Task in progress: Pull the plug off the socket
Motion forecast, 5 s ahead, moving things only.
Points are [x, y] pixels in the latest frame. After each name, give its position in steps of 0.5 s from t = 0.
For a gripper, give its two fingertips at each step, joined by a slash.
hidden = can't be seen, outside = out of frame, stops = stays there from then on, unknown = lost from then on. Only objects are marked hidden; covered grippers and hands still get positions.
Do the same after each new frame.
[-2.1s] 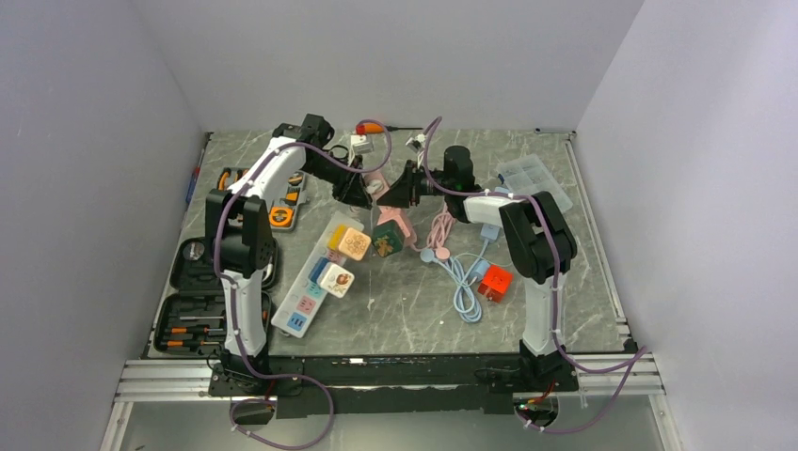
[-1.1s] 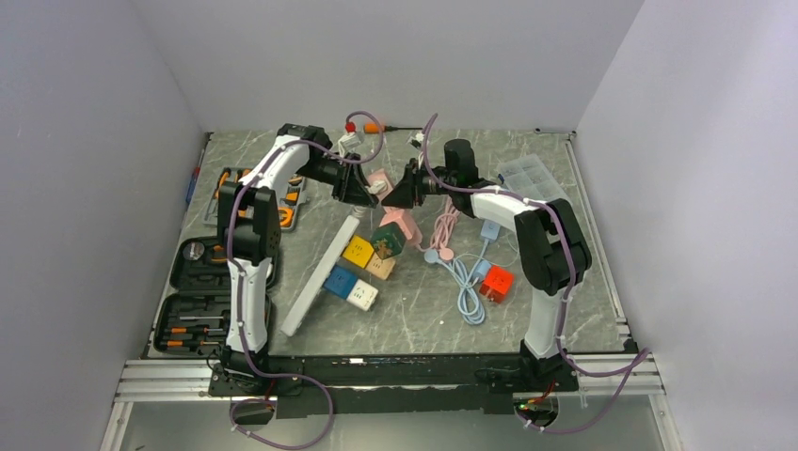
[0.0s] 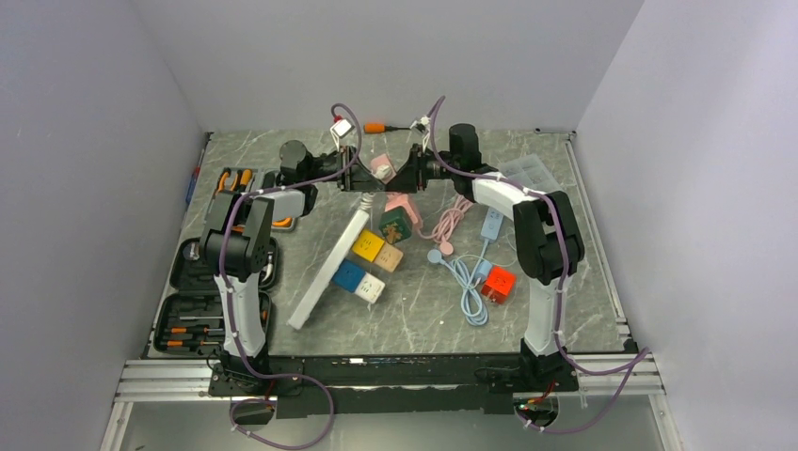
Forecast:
white power strip: [328, 269] [324, 261] [319, 251] [324, 245] [343, 213] stops
pink power strip: [398, 194] [415, 199] [431, 203] [433, 195] [429, 191] [428, 190] [427, 189] [423, 189] [418, 191] [419, 196] [423, 202]
dark green cube plug: [395, 225] [399, 220] [401, 214] [404, 211] [405, 211] [405, 211] [406, 211] [405, 214] [400, 219] [395, 226] [391, 234]
pink cube socket: [399, 207] [413, 209] [426, 211] [429, 206] [428, 206] [427, 205] [426, 204] [423, 206] [419, 209] [417, 215] [416, 222]
yellow cube adapter: [368, 245] [361, 234] [352, 222] [359, 221] [379, 197] stops
tan cube adapter: [388, 258] [380, 243] [371, 230] [379, 231] [397, 209] stops
blue cube adapter: [349, 275] [345, 265] [339, 254] [342, 252] [361, 222] stops
white cube adapter: [369, 288] [366, 274] [361, 261] [364, 263] [380, 236] stops
robot's left gripper: [387, 189]/[386, 189] [389, 205]/[387, 208] [363, 163]/[357, 165] [373, 159]/[367, 155] [371, 122]/[363, 132] [358, 163]/[353, 160] [362, 108]/[356, 125] [341, 53]/[341, 102] [281, 22]/[297, 46] outside/[316, 14] [319, 169]/[346, 191]
robot's right gripper: [386, 188]/[388, 185] [412, 187]/[418, 188] [421, 192]/[427, 193] [421, 183]/[427, 183] [419, 180]/[424, 179] [418, 178]/[423, 177] [415, 177]/[419, 176] [413, 176]/[416, 174] [403, 183]/[406, 182] [407, 180]/[411, 178] [420, 183]/[426, 181]

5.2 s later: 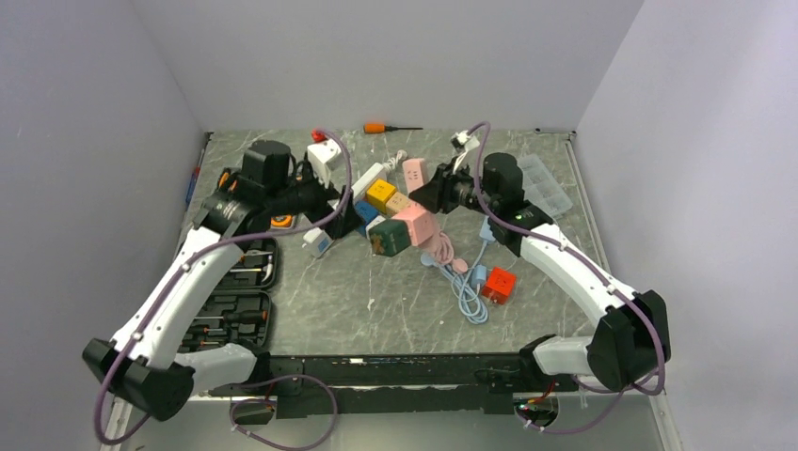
pink power strip: [424, 204] [414, 221] [407, 234] [407, 237] [406, 234] [401, 224] [400, 219] [399, 205] [401, 197] [400, 189] [445, 168]
dark green cube plug: [389, 237] [376, 256] [366, 271] [362, 274] [362, 273] [362, 265] [362, 261] [362, 252] [366, 246] [368, 242] [363, 280]
pink cube socket: [415, 224] [406, 242] [398, 256] [394, 259] [394, 259] [391, 248] [391, 243] [392, 232] [396, 226] [398, 219] [389, 266]
robot's left gripper: [340, 196]/[364, 220] [370, 225]/[389, 249] [379, 242]/[397, 266] [383, 255]/[396, 270] [382, 256]/[396, 270] [383, 244]/[397, 258] [385, 241]/[398, 253] [386, 231]/[399, 242] [389, 221]/[403, 232] [388, 216]/[403, 226] [379, 225]/[392, 237]
robot's right gripper: [411, 193]/[417, 190] [401, 211]/[409, 207] [391, 227]/[399, 222] [387, 229]/[396, 223] [383, 232]/[412, 215] [402, 265]/[429, 244] [389, 268]/[413, 245] [398, 247]/[406, 241] [404, 237]/[412, 230] [404, 232]/[412, 225] [440, 206]/[449, 203]

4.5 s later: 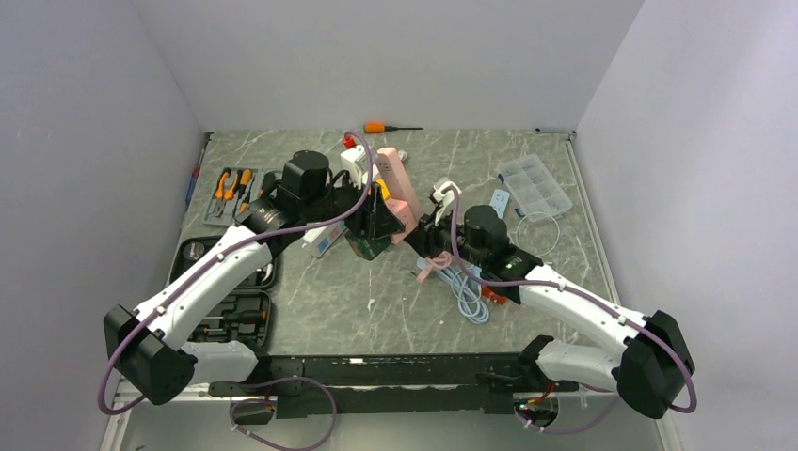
pink power strip: [400, 189] [446, 168] [462, 170] [477, 200] hidden hidden [484, 206] stops
dark green cube plug: [368, 242] [363, 281] [351, 365] [350, 365] [350, 365] [350, 365] [350, 365] [350, 365] [350, 365] [372, 352] [403, 323]
pink cube socket: [398, 219] [389, 267] [365, 339] [364, 339] [364, 339] [364, 339] [364, 340] [365, 341] hidden hidden [408, 301]
robot's left gripper: [387, 216]/[403, 226] [378, 226]/[391, 238] [381, 242]/[381, 242] [346, 206]/[359, 214] [316, 199]/[343, 216] [301, 208]/[326, 222] [296, 208]/[321, 222] [295, 209]/[321, 223] [290, 209]/[317, 223] [285, 211]/[312, 226] [286, 218]/[314, 232]
robot's right gripper: [404, 232]/[412, 225] [442, 205]/[452, 203] [456, 209]/[466, 208] [463, 238]/[474, 240] [462, 226]/[496, 233] [394, 260]/[430, 246] [355, 316]/[379, 283] [348, 332]/[368, 298] [344, 346]/[362, 309] [355, 346]/[375, 313] [384, 301]/[403, 278]

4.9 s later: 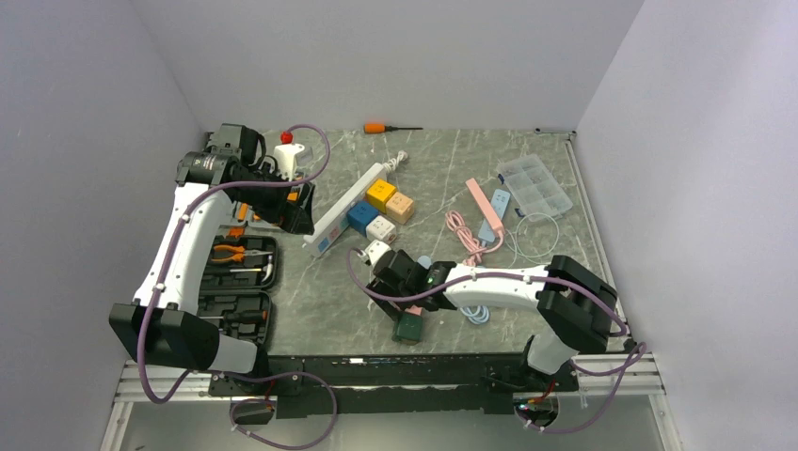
dark green cube plug: [408, 326] [390, 314] [377, 305] [375, 306] [374, 306] [372, 302] [370, 298] stops
pink cube socket: [413, 304] [395, 290] [382, 279] [382, 280] [383, 282] [389, 291] [394, 301] [394, 303] [394, 302] [394, 304] hidden
robot's left gripper: [286, 216]/[314, 230] [284, 219]/[311, 232] [284, 220]/[310, 234] [285, 221]/[311, 236] [286, 223]/[312, 237] [285, 223]/[312, 238] [286, 225]/[312, 239] [293, 238]/[316, 252] [308, 252]/[323, 268] [310, 263]/[322, 280] [308, 266]/[319, 285]
robot's right gripper: [387, 306]/[407, 283] [358, 277]/[383, 253] [385, 264]/[398, 255] [401, 283]/[409, 278] [361, 252]/[377, 239] [378, 262]/[387, 255] [400, 279]/[420, 265] [389, 297]/[415, 272] [399, 326]/[426, 298] [388, 312]/[411, 282] [383, 325]/[400, 299]

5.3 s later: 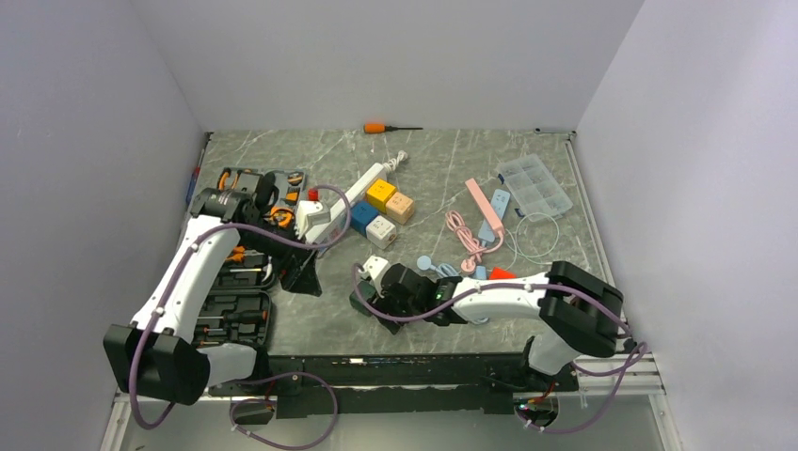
dark green cube plug: [364, 298] [358, 285] [346, 274] [332, 275] [330, 272] [338, 271] [324, 260] [339, 252] hidden hidden [425, 294]
pink cube socket: hidden hidden [370, 285] [358, 285] [356, 282] [365, 281] [409, 308] [445, 272] [449, 243] [449, 233] [451, 229]
robot's left gripper: [312, 267]/[321, 292] [317, 265]/[320, 308] [323, 260]/[322, 294] [335, 267]/[329, 291] [345, 267]/[338, 282] [352, 264]/[344, 281] [340, 250]/[332, 269] [347, 241]/[338, 264] [384, 266]/[369, 286] [419, 269]/[409, 290] [428, 285]/[422, 306]
robot's right gripper: [381, 321]/[395, 301] [376, 313]/[390, 294] [367, 302]/[378, 283] [351, 297]/[362, 280] [348, 297]/[359, 279] [358, 297]/[370, 279] [410, 324]/[424, 307] [438, 271]/[462, 268] [428, 234]/[450, 236] [443, 231]/[466, 237] [446, 207]/[477, 219]

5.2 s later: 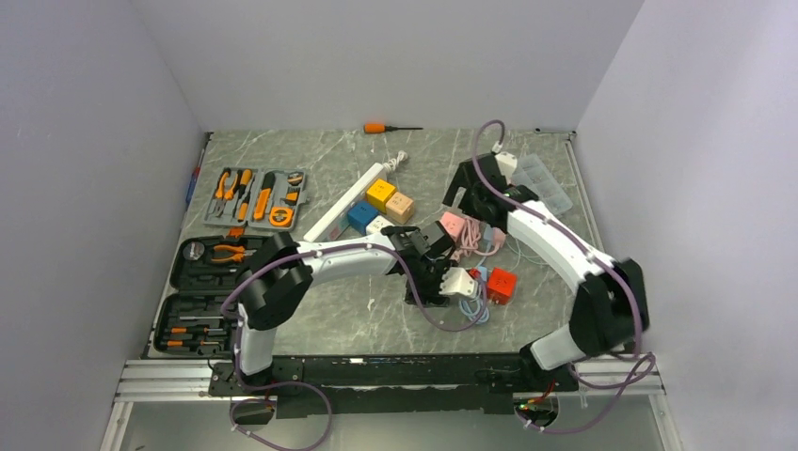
white power strip: [345, 209] [345, 209] [345, 209] [345, 209] [345, 209] [346, 210] [347, 213] [347, 213] [347, 214] [349, 221] [345, 228]
yellow cube adapter: [382, 194] [382, 194] [382, 194] [382, 194] [382, 194] [381, 194] [380, 194] [380, 194] [381, 197] [382, 209] [380, 216]
blue cube adapter: [363, 218] [363, 218] [363, 218] [363, 218] [363, 218] [363, 218] [364, 219] [364, 219] [364, 221] [362, 232] [359, 239]
white cube adapter: [382, 233] hidden [382, 233] [382, 233] [382, 233] [382, 233] [384, 232] [384, 232] [383, 235] [380, 250] [377, 257]
robot's left gripper: [432, 285]/[426, 307] [445, 274]/[442, 307] [357, 179]/[375, 207] [304, 191]/[329, 208] [304, 199]/[328, 214] [305, 210]/[319, 218] [292, 212]/[318, 226] [318, 201]/[341, 215] [323, 242]/[337, 251] [311, 258]/[319, 263] [307, 266]/[314, 272]
robot's right gripper: [452, 200]/[485, 214] [470, 212]/[503, 228] [471, 207]/[505, 224] [387, 248]/[423, 240] [386, 250]/[421, 238] [402, 260]/[437, 247] [403, 261]/[438, 247] [399, 251]/[434, 239] [401, 255]/[437, 245] [395, 255]/[427, 243] [384, 252]/[416, 237]

